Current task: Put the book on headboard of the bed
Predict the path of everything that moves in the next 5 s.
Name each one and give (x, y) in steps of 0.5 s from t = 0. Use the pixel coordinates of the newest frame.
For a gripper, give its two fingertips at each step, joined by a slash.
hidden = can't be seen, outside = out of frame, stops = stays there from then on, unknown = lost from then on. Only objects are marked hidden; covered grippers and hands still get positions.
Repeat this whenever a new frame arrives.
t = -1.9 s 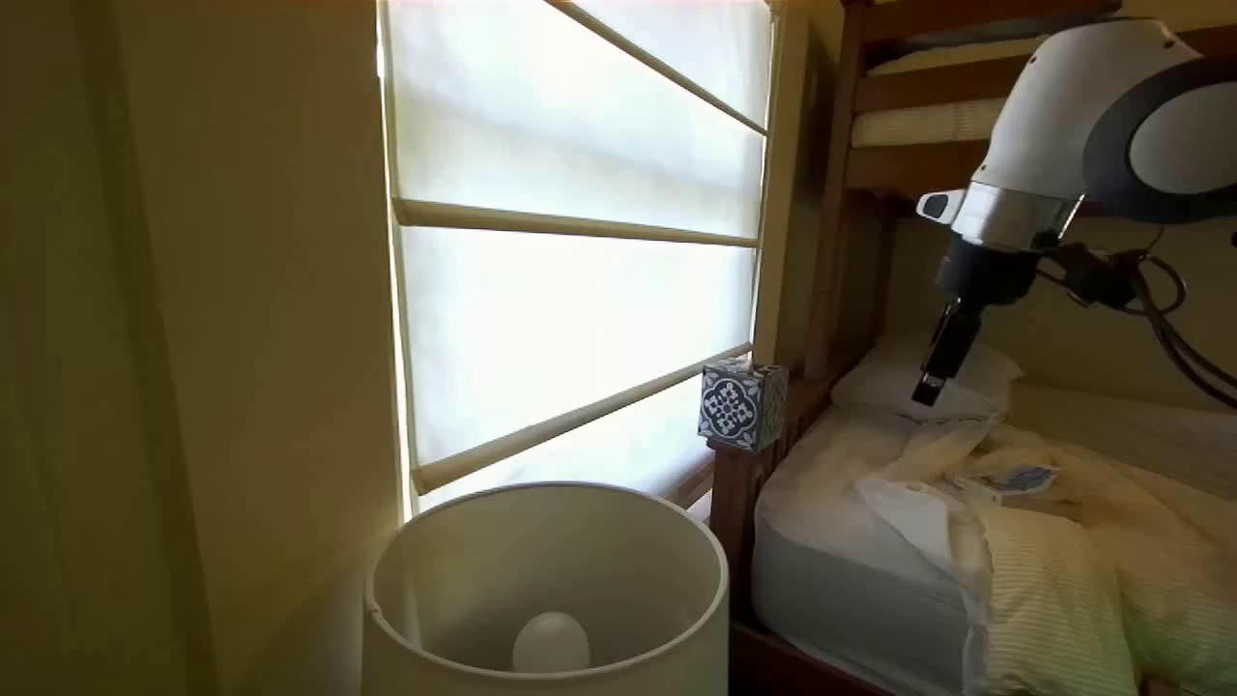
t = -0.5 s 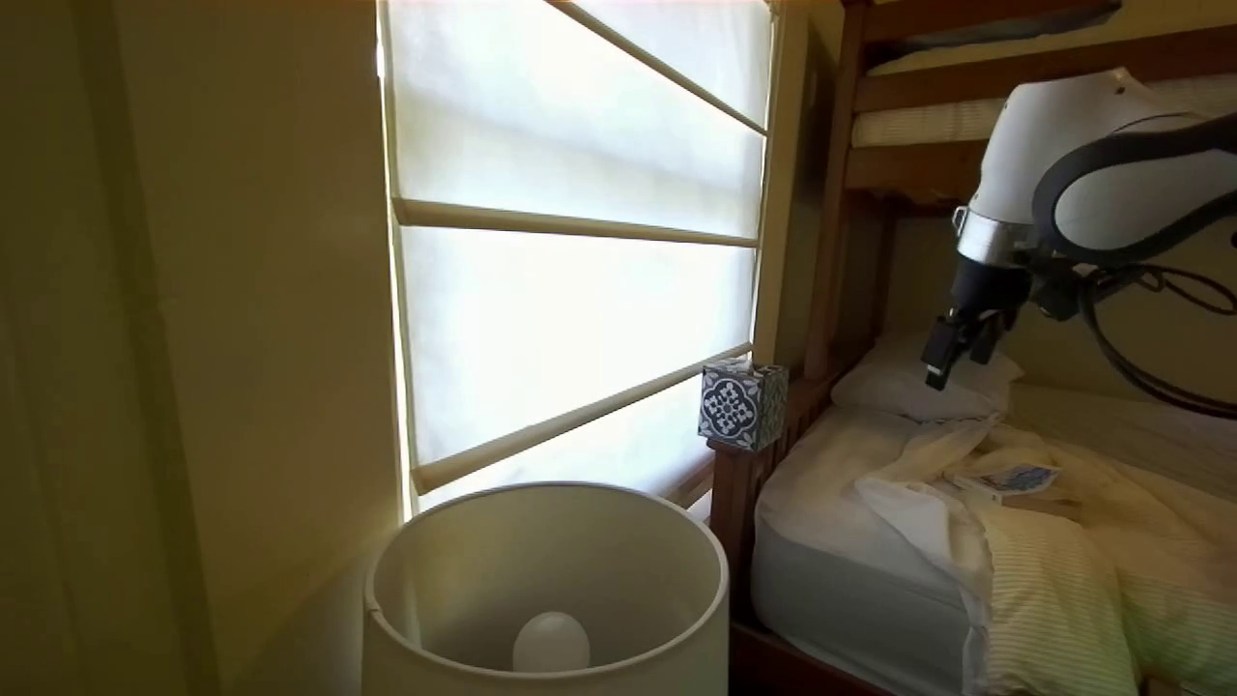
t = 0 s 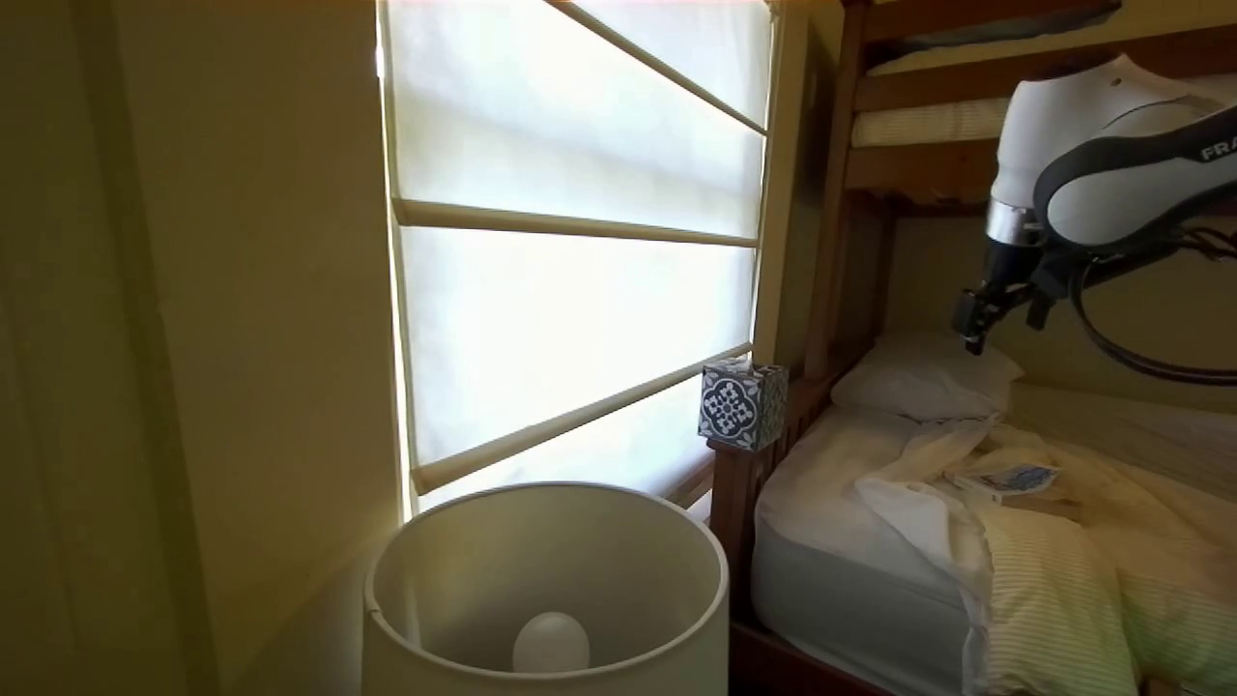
blue and white paperback book: (1007, 483) (1007, 483) (1007, 483) (1007, 483) (1007, 483) (1007, 483) (1007, 483) (1007, 483) (1007, 483) (1020, 487) (1036, 491)
gripper: (1030, 326)/(974, 349) (1043, 321)/(980, 342) (1037, 311)/(978, 333) (1032, 310)/(978, 336) (1033, 333)/(977, 357) (998, 388)/(946, 410) (1014, 408)/(966, 431) (1019, 423)/(974, 449) (1004, 457)/(964, 485) (1023, 455)/(986, 487) (1032, 458)/(998, 493)

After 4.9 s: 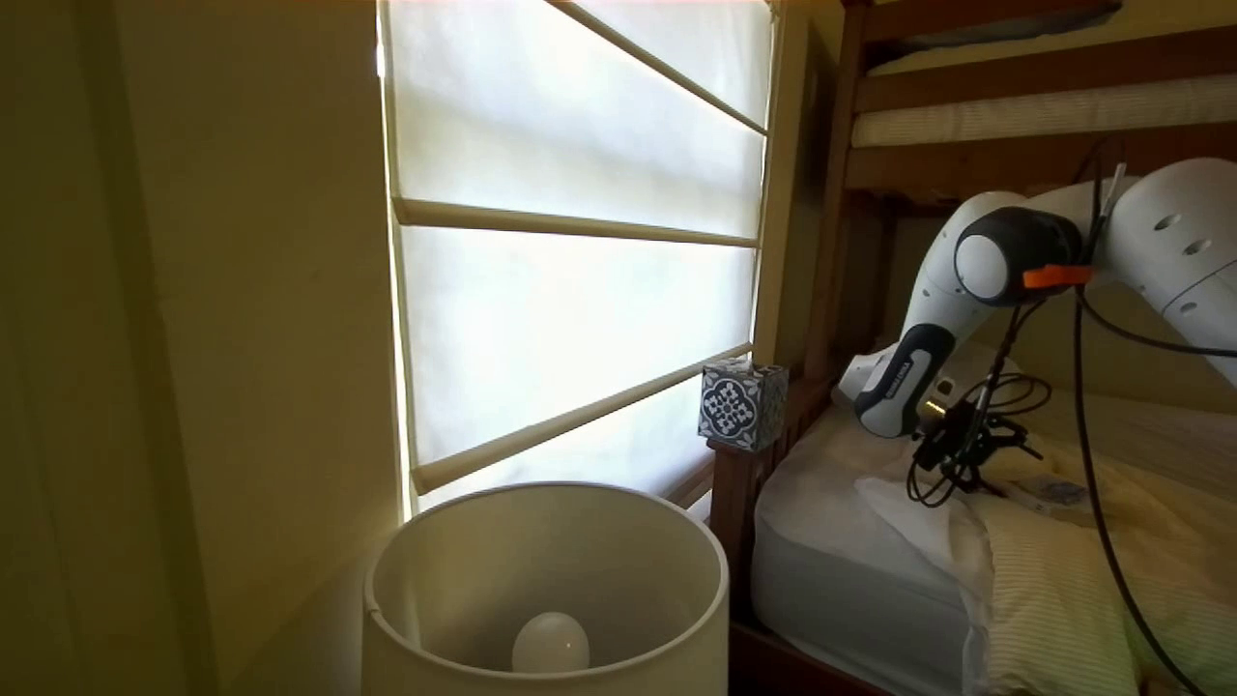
gripper: (1038, 455)/(1004, 490) (1005, 461)/(971, 494) (1022, 464)/(991, 499) (1039, 466)/(1015, 493) (1007, 466)/(995, 477) (988, 455)/(976, 465) (984, 434)/(974, 447) (964, 411)/(945, 444) (1012, 432)/(986, 473) (1022, 456)/(995, 497) (1005, 458)/(982, 497)

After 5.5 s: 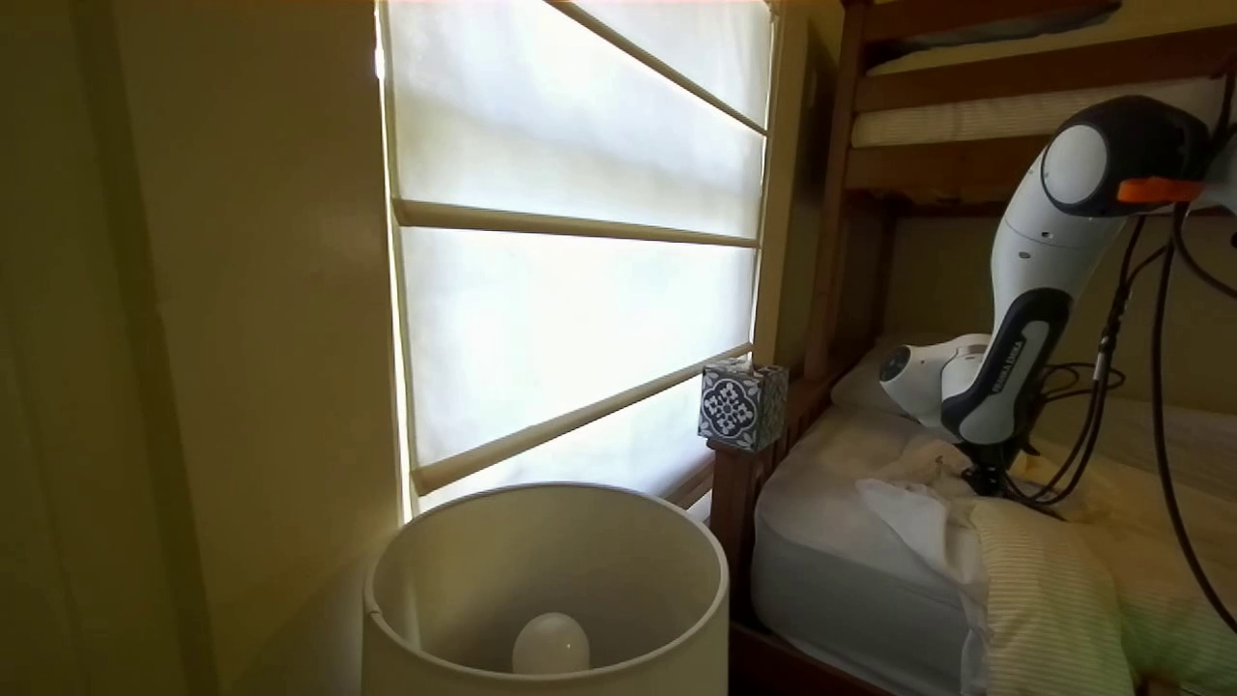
blue and white paperback book: (1017, 487) (1016, 487) (1013, 484) (1004, 460) (1021, 422) (1037, 385) (1027, 352) (1006, 345) (980, 356) (954, 357) (926, 349)
gripper: (1030, 453)/(1009, 493) (1038, 456)/(1022, 488) (1029, 473)/(1024, 484) (1001, 450)/(998, 461) (993, 407)/(990, 418) (1058, 382)/(1053, 393) (1053, 326)/(1048, 338) (1040, 329)/(1036, 341) (1014, 347)/(1015, 359) (986, 340)/(990, 352) (924, 312)/(928, 324)

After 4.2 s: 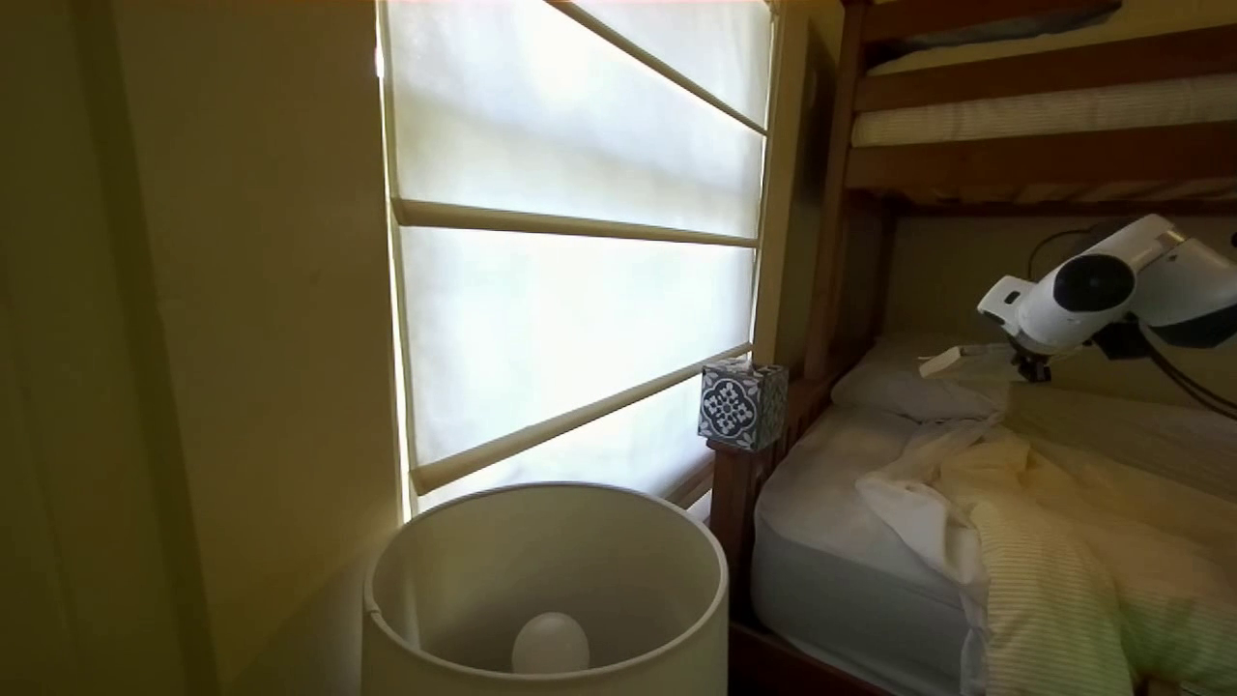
blue and white paperback book: (970, 362) (943, 354) (915, 346) (903, 346) (938, 365) (970, 373) (986, 371) (955, 356) (923, 340) (888, 339) (854, 342)
gripper: (1011, 349)/(1014, 361) (951, 325)/(955, 337) (926, 311)/(931, 323) (929, 329)/(936, 341) (969, 344)/(979, 353) (969, 360)/(981, 369) (994, 344)/(1007, 352) (949, 319)/(957, 328) (937, 326)/(945, 336) (892, 318)/(898, 327) (878, 329)/(883, 338)

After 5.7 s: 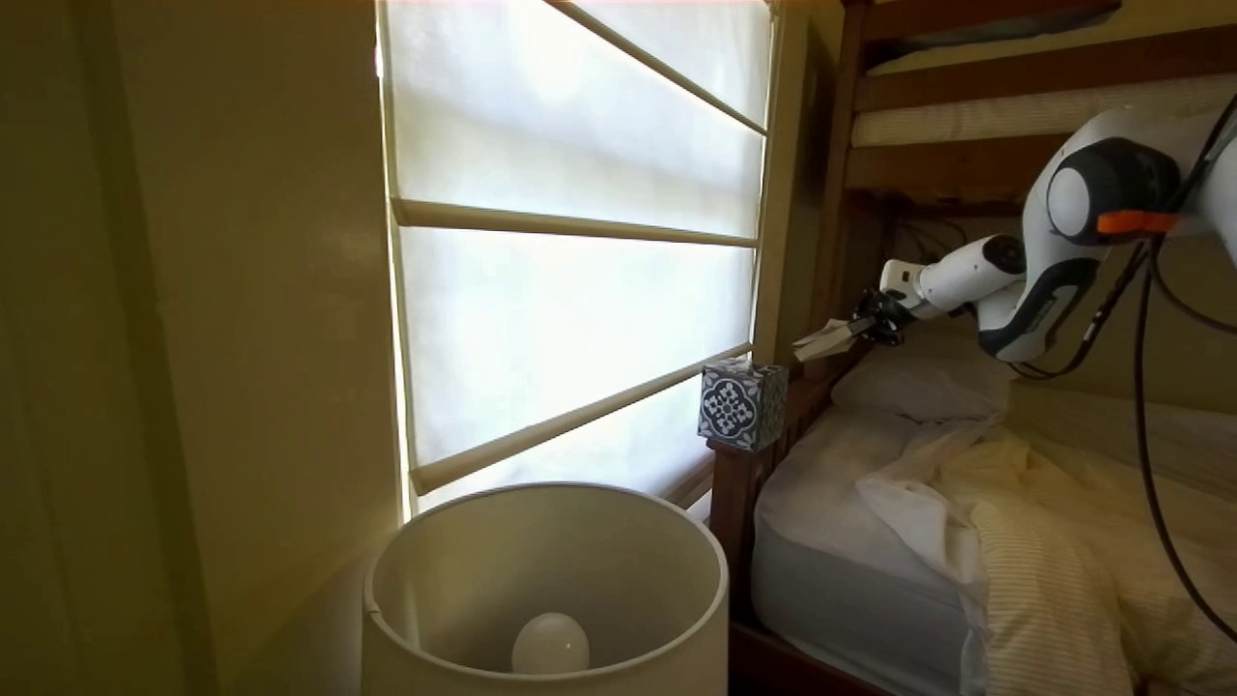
blue and white paperback book: (825, 340) (813, 373) (812, 381) (803, 374) (797, 372) (792, 373) (788, 383) stops
gripper: (849, 328)/(854, 337) (834, 360)/(839, 369) (830, 368)/(835, 377) (814, 358)/(819, 367) (813, 362)/(818, 370) (805, 364)/(810, 372) (800, 379)/(805, 388) (801, 387)/(806, 395) (801, 388)/(807, 396) (798, 388)/(803, 396) (798, 386)/(810, 405)

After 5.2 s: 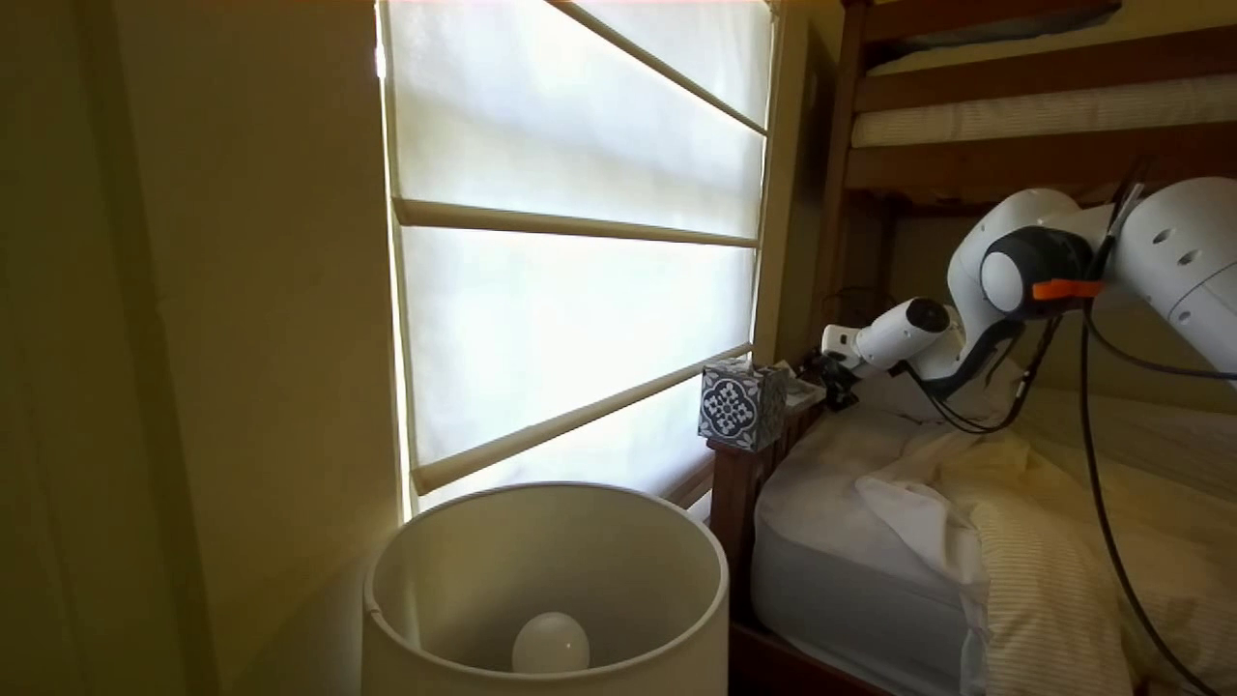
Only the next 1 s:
gripper: (799, 381)/(815, 408) (806, 366)/(826, 399) (845, 359)/(873, 391)

